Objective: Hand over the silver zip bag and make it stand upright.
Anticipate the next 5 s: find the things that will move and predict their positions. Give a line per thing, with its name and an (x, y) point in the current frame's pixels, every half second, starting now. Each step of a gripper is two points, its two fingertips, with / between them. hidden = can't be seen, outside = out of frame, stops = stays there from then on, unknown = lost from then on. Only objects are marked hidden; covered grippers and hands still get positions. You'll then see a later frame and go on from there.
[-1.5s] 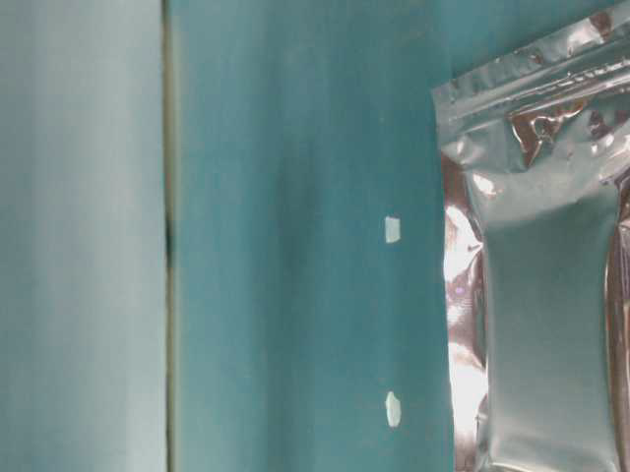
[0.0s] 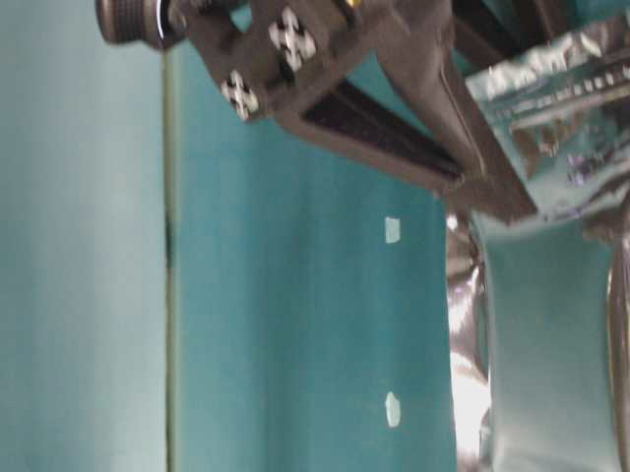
silver zip bag: (549, 281) (413, 248) (276, 215) (234, 208) (216, 207) (201, 209) (205, 224) (217, 223) (217, 231) (219, 235) (223, 227)
left gripper: (525, 217)/(583, 152) (363, 197)/(398, 156) (202, 177)/(213, 160) (158, 180)/(160, 171) (144, 189)/(141, 182) (132, 200)/(126, 196) (135, 221)/(129, 217) (158, 220)/(152, 216) (159, 231)/(153, 227) (160, 235)/(155, 232) (167, 226)/(161, 222)
right gripper: outside outside outside outside outside outside outside outside (252, 351)/(217, 342) (311, 268)/(267, 270) (326, 235)/(290, 244)

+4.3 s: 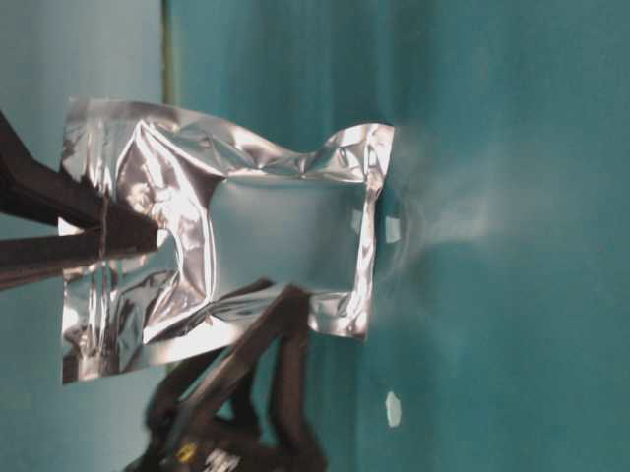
silver zip bag: (217, 236) (222, 233) (224, 218) (221, 224) (207, 210) (208, 227) stops
left gripper: (159, 237)/(153, 233) (164, 233)/(158, 229) (171, 214)/(165, 211) (166, 227)/(161, 223) (104, 260)/(91, 237) outside outside outside outside outside outside
right gripper: (298, 289)/(254, 286) (330, 237)/(288, 246) (321, 233)/(294, 241) (322, 233)/(296, 241) (314, 233)/(292, 241) (321, 246)/(298, 251) stops

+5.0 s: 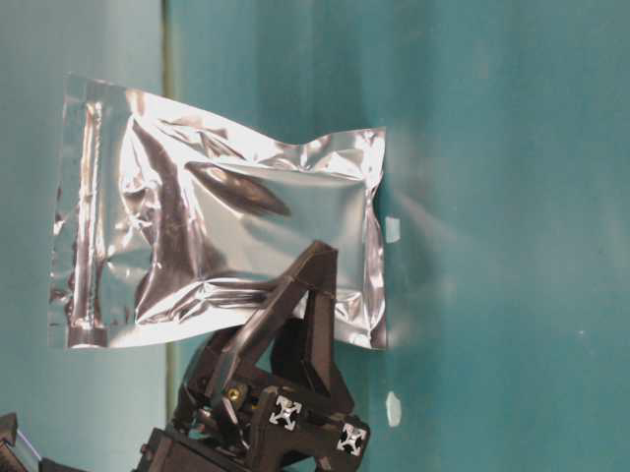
silver zip bag: (209, 224) (209, 224) (209, 224) (209, 224) (210, 224) (216, 200) (218, 210) (217, 223) stops
right gripper: (326, 244)/(302, 250) (326, 244)/(302, 250) (326, 244)/(302, 250) (326, 244)/(302, 250) (328, 244)/(303, 250) (339, 222)/(315, 228) (342, 231)/(319, 236) (341, 243)/(318, 248) stops

